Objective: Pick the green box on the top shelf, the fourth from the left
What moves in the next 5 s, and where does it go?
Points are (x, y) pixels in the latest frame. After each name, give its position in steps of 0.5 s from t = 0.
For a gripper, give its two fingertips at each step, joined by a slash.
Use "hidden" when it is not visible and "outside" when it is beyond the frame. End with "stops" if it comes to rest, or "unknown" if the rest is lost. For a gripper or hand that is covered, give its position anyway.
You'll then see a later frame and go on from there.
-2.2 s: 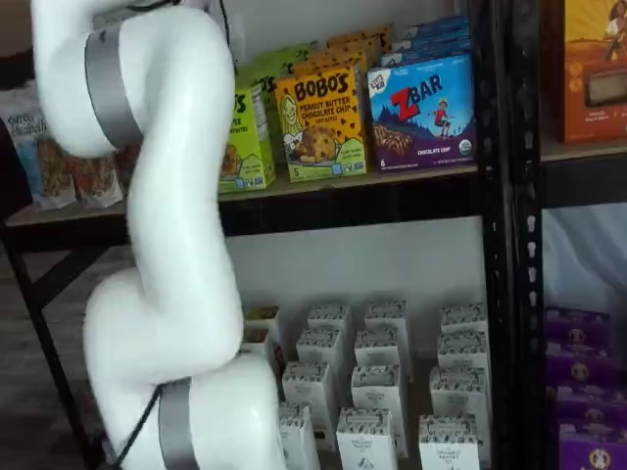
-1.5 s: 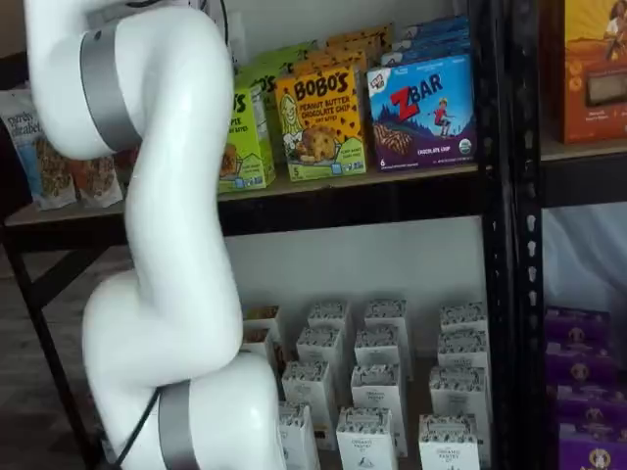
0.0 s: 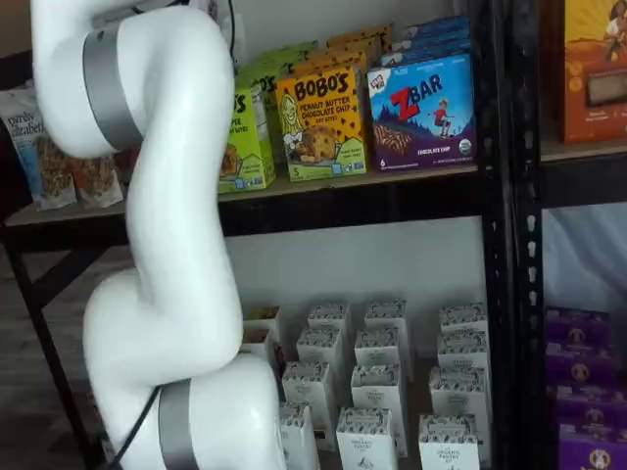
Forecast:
robot gripper: (194, 87)/(216, 79) (200, 89)/(220, 81) (205, 92)/(225, 84) (208, 95)/(227, 88) (210, 99)/(227, 91) (211, 102)/(228, 95) (212, 106)/(228, 98) (212, 109)/(228, 101) (213, 112)/(228, 104) stops

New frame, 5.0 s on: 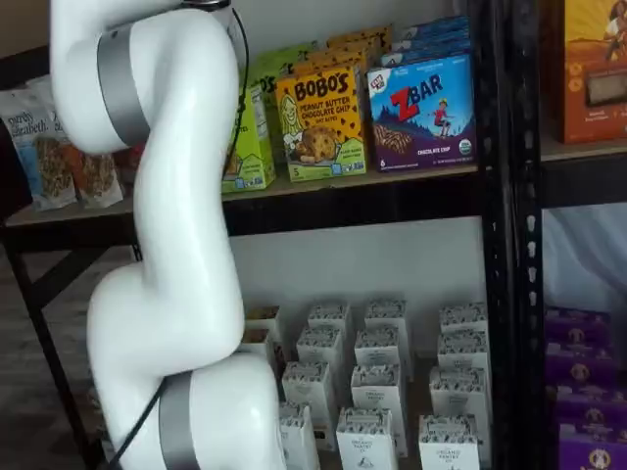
green Bobo's apple pie box: (231, 140) (231, 140) (231, 140) (231, 140) (232, 139) (232, 137) (230, 136) (225, 139) (213, 139) (200, 138) (191, 141)
robot gripper: (214, 116)/(227, 108) (214, 116)/(227, 108) (216, 116)/(225, 110) (216, 116)/(225, 110) (216, 114)/(226, 108) (216, 112)/(226, 106) (215, 112)/(224, 106) (210, 114)/(219, 108) (197, 113)/(207, 107) (184, 112)/(195, 106) (175, 114)/(186, 108)

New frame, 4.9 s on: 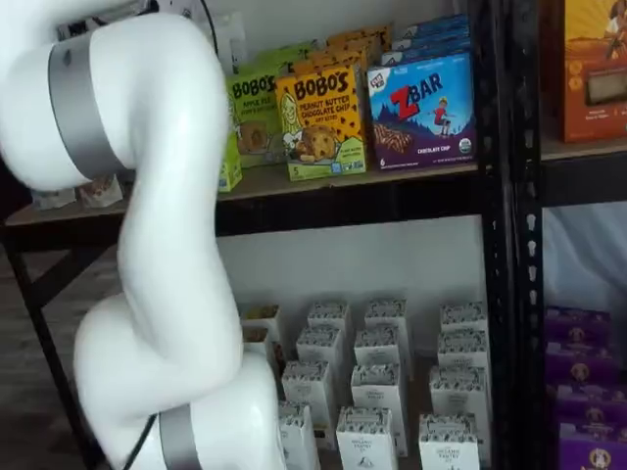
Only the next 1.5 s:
green Bobo's apple pie box: (192, 140) (185, 147) (183, 155) hidden
robot gripper: (176, 113)/(187, 107) (169, 118)/(180, 113) (167, 126)/(178, 120) (164, 132)/(176, 127)

